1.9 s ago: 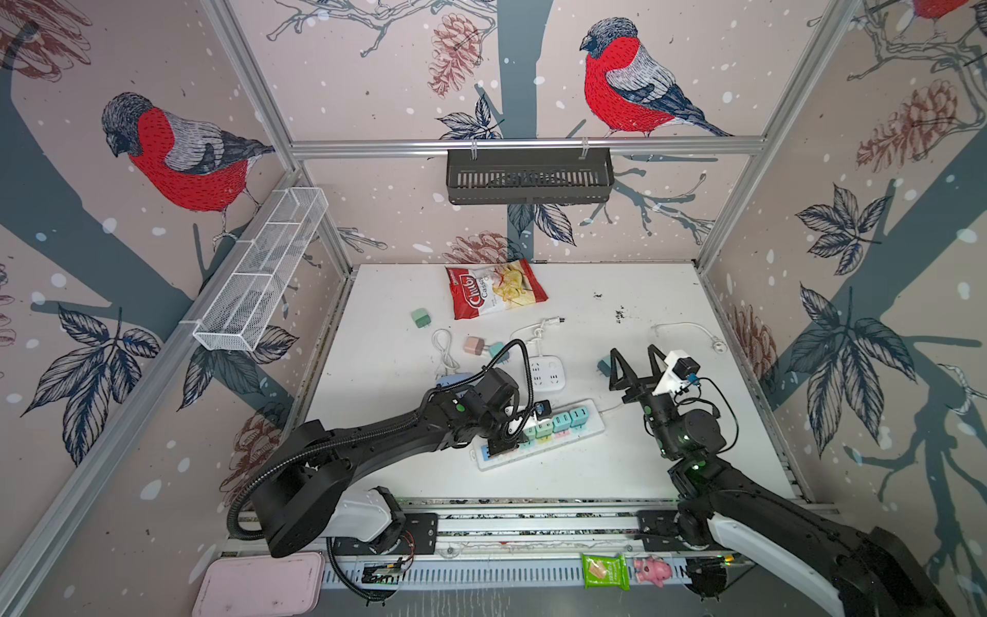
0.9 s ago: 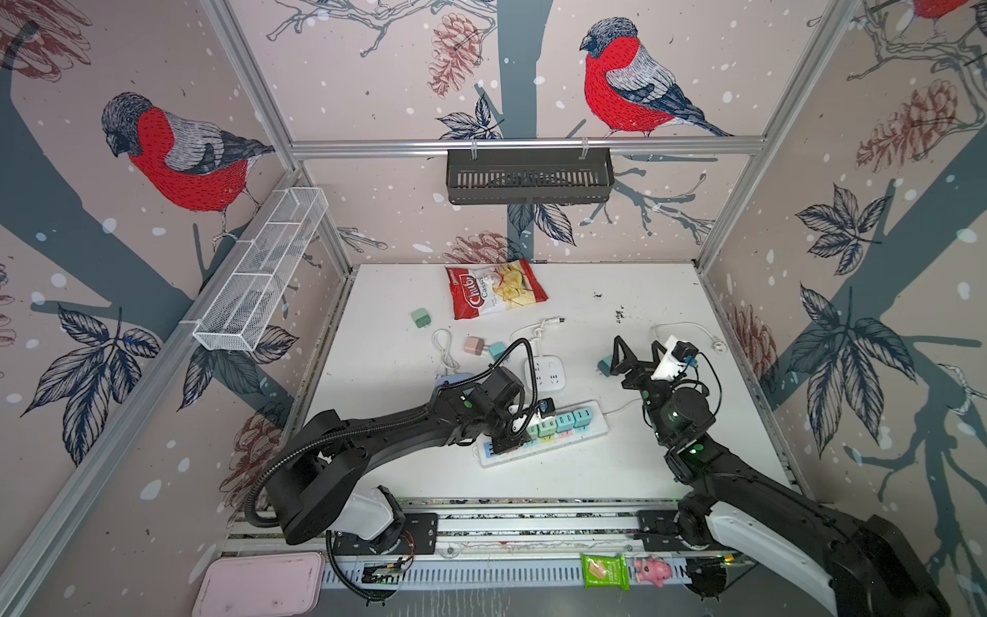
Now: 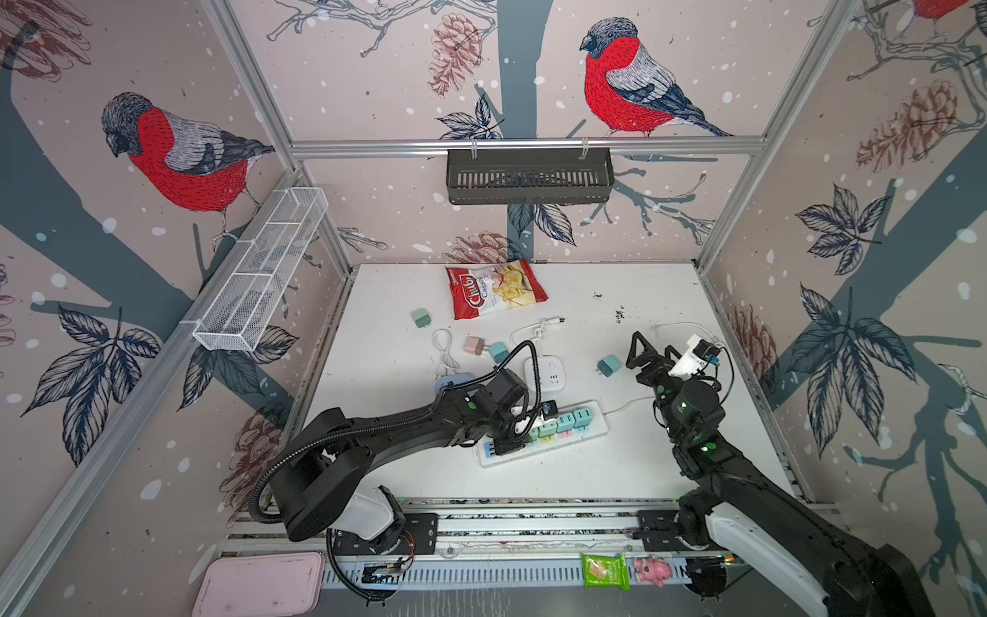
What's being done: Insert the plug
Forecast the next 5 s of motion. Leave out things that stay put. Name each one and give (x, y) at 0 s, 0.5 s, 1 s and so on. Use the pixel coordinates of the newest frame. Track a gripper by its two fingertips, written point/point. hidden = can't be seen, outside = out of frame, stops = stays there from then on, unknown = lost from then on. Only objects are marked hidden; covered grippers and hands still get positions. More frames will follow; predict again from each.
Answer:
robot's left gripper: (527, 430)/(529, 443) (523, 401)/(536, 445) (478, 350)/(517, 367) (403, 359)/(443, 339) (405, 363)/(445, 352) stops
robot's right gripper: (636, 334)/(666, 346) (629, 323)/(659, 342) (651, 312)/(678, 340) (635, 333)/(661, 353) (611, 349)/(634, 366) (599, 353)/(620, 366) (591, 358)/(612, 370) (588, 358)/(608, 367) stops

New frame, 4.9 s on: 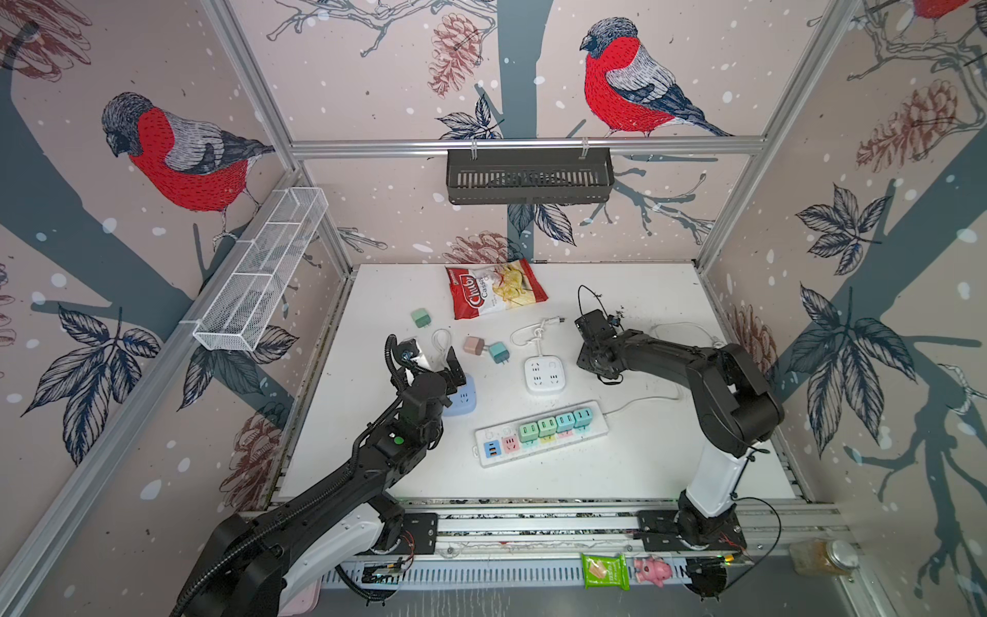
teal plug adapter: hidden hidden (586, 346) (579, 363) (563, 380) (556, 389) (550, 397) (549, 399) (548, 397) (547, 395) (531, 376)
robot's left gripper: (412, 360)/(451, 349) (414, 360)/(453, 350) (424, 359)/(463, 352) (453, 357)/(488, 367) (501, 368)/(524, 396) (532, 382)/(548, 416) (538, 385)/(550, 414) (543, 390)/(552, 411) (547, 393)/(554, 409) (550, 394)/(554, 404) (532, 377)/(539, 386)
robot's right gripper: (587, 360)/(602, 366) (595, 339)/(611, 344) (583, 333)/(600, 334) (568, 371)/(583, 359) (552, 386)/(566, 370) (549, 392)/(563, 375) (541, 402)/(553, 386) (538, 408)/(551, 391) (538, 408)/(550, 391) (540, 406)/(553, 390) (545, 400)/(582, 370)

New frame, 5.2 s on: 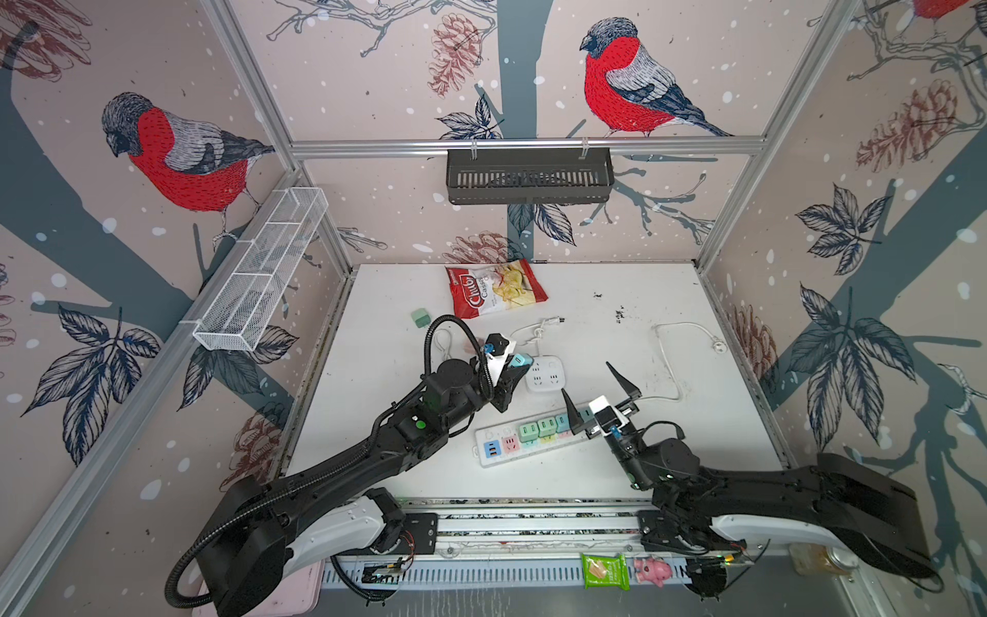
teal plug adapter: (521, 364) hidden hidden hidden (500, 435) (507, 437) (509, 437) stops
robot's left gripper: (519, 358)/(528, 366) (501, 352)/(509, 363) (481, 388)/(486, 399) (489, 407)/(494, 418) (498, 427)/(502, 439) (508, 431)/(511, 443) stops
robot's right gripper: (563, 389)/(605, 364) (593, 372)/(637, 353) (589, 372)/(631, 353) (607, 358)/(649, 349) (616, 353)/(656, 349) (619, 352)/(657, 349) (621, 352)/(659, 350) (625, 350)/(662, 350) (628, 348)/(664, 351) stops

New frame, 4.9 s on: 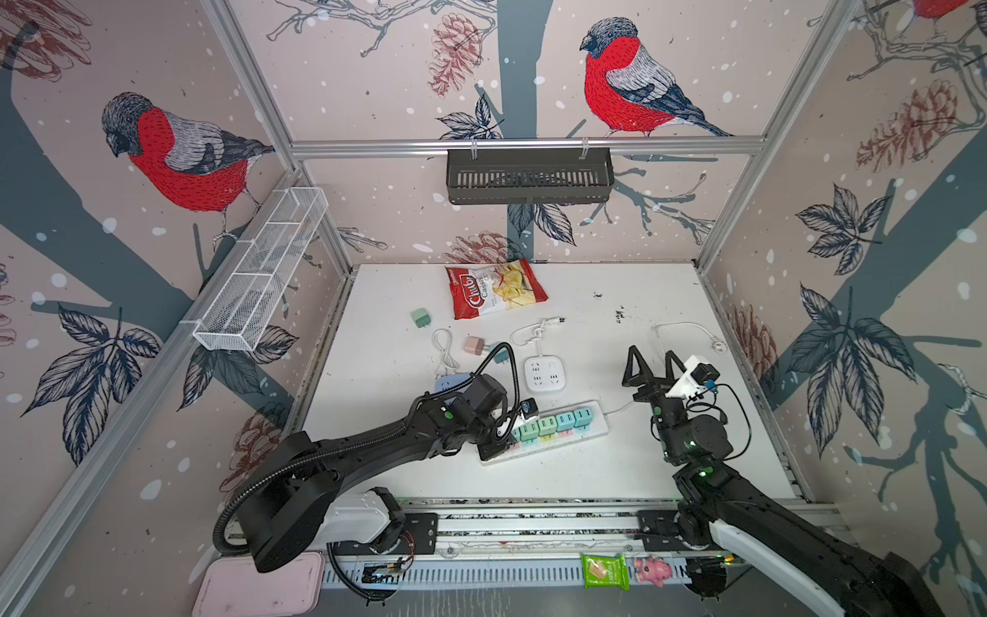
teal plug adapter: (514, 433) (523, 428) (547, 406) (552, 401) stops
long white power strip: (541, 433) (552, 427) (577, 409) (581, 403) stops
white square socket block: (543, 373) (543, 373) (543, 373) (544, 372) (544, 372) (544, 372) (544, 372) (541, 372) (525, 377) (519, 382) (517, 387)
robot's left gripper: (510, 431)/(514, 442) (518, 426)/(521, 438) (545, 404)/(548, 415) (542, 378)/(553, 416) (496, 323)/(535, 343) (423, 364)/(462, 357) (412, 365)/(449, 352) (413, 365)/(449, 351) (413, 365)/(449, 351) (412, 364)/(448, 350) (403, 366)/(435, 348)
robot's right gripper: (633, 347)/(667, 352) (632, 344)/(667, 350) (647, 344)/(679, 356) (655, 340)/(685, 360) (655, 327)/(684, 350) (602, 322)/(636, 333) (529, 339)/(566, 336) (525, 367)/(560, 361) (508, 371)/(540, 364) (499, 388)/(534, 381) (499, 370)/(535, 363)

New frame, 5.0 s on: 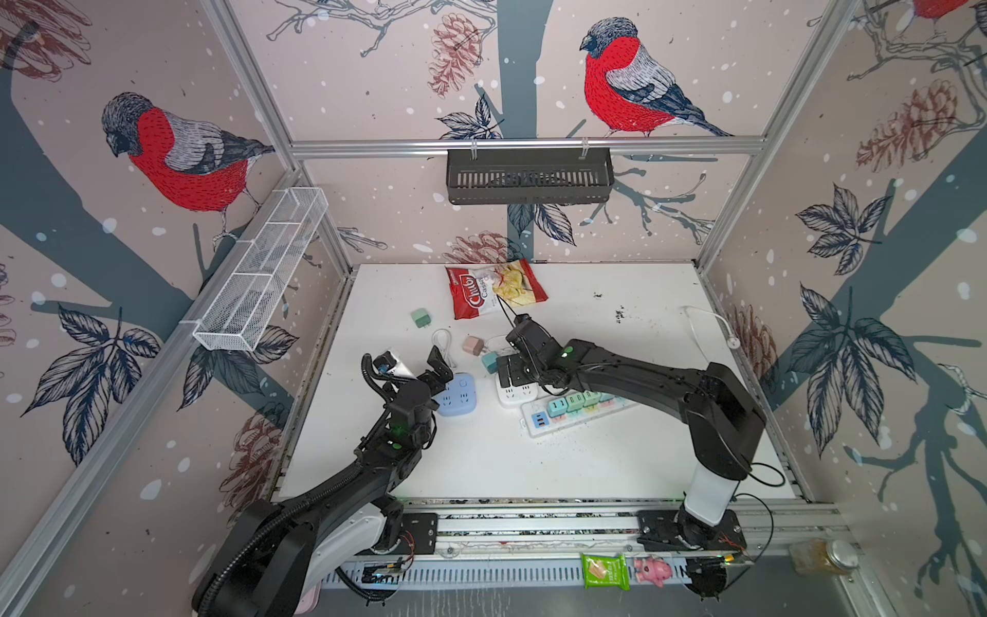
teal plug adapter: (490, 361) hidden hidden hidden hidden hidden hidden (541, 347) (561, 364) (552, 373) (544, 386)
robot's left gripper: (403, 366)/(435, 348) (400, 367)/(429, 346) (400, 369)/(430, 348) (401, 369)/(431, 348) (403, 370)/(433, 349) (414, 363)/(445, 346) (420, 360)/(452, 346) (434, 354)/(464, 348) (473, 351)/(496, 359) (493, 352)/(513, 371) (518, 362)/(533, 383)
robot's right gripper: (499, 370)/(535, 362) (479, 360)/(509, 351) (479, 372)/(502, 362) (480, 373)/(498, 365) (479, 369)/(493, 363) (482, 370)/(496, 363) (494, 358)/(509, 352) (533, 353)/(549, 347) (551, 370)/(565, 357) (542, 380)/(556, 364) (532, 396)/(544, 379)

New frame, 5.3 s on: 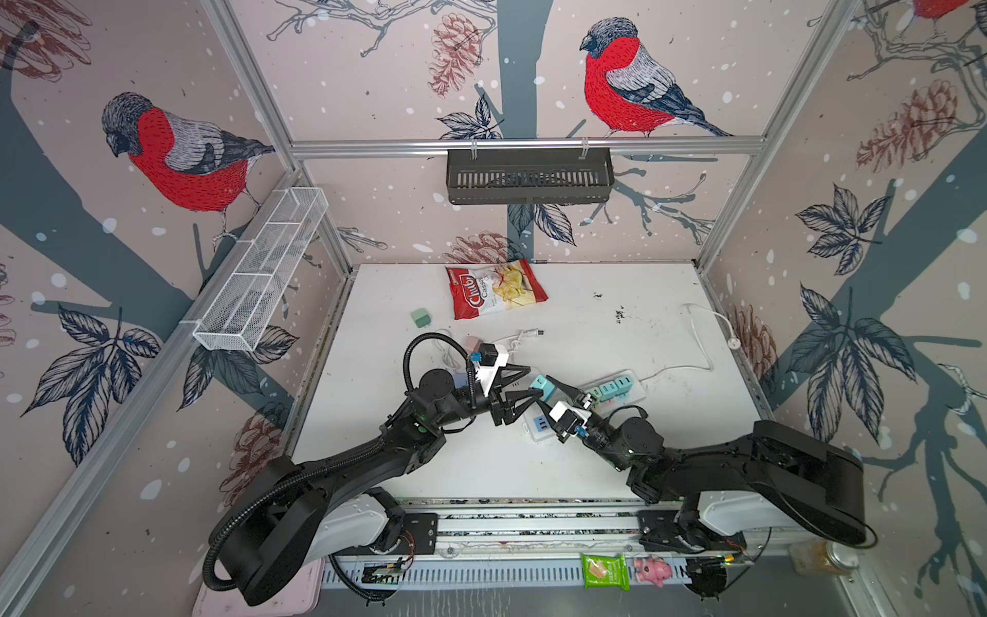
teal plug adapter: (543, 387) (542, 386) (542, 384) (542, 383) (514, 368) (503, 367) (520, 379) (531, 386) (531, 385) (532, 384) hidden
robot's left gripper: (530, 369)/(542, 392) (539, 375)/(548, 391) (548, 379)/(555, 392) (548, 380)/(553, 390) (517, 359)/(525, 365) (505, 361)/(514, 368) (523, 373)/(530, 382) (534, 384)/(540, 393) stops
robot's right gripper: (533, 395)/(546, 378) (533, 395)/(546, 379) (533, 392)/(547, 377) (533, 393)/(552, 373) (532, 400)/(564, 370) (551, 368)/(593, 345) (558, 357)/(599, 340) (561, 354)/(601, 339) (565, 356)/(605, 342) stops

